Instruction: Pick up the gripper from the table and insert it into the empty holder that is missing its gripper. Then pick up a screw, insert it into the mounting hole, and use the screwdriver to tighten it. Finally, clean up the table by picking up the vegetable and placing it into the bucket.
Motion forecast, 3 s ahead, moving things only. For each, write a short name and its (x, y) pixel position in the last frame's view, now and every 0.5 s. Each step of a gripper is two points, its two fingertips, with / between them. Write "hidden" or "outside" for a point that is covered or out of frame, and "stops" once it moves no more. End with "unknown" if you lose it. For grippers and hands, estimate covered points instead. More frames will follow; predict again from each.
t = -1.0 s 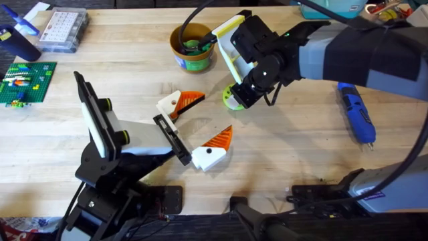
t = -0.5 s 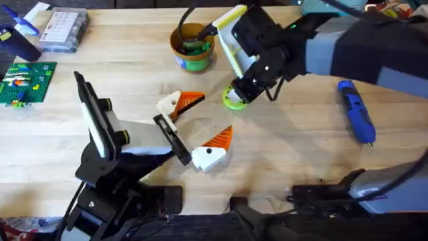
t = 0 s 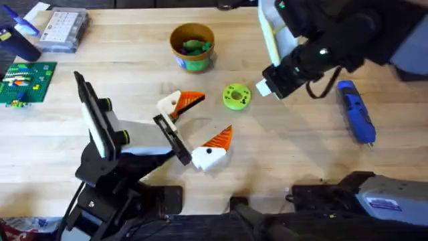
robot's right gripper: (263, 89)/(265, 88) (245, 104)/(272, 90) (236, 107)/(256, 94) (237, 106)/(246, 99) (240, 105)/(246, 101) (243, 103)/(243, 103) (247, 105)/(247, 105)

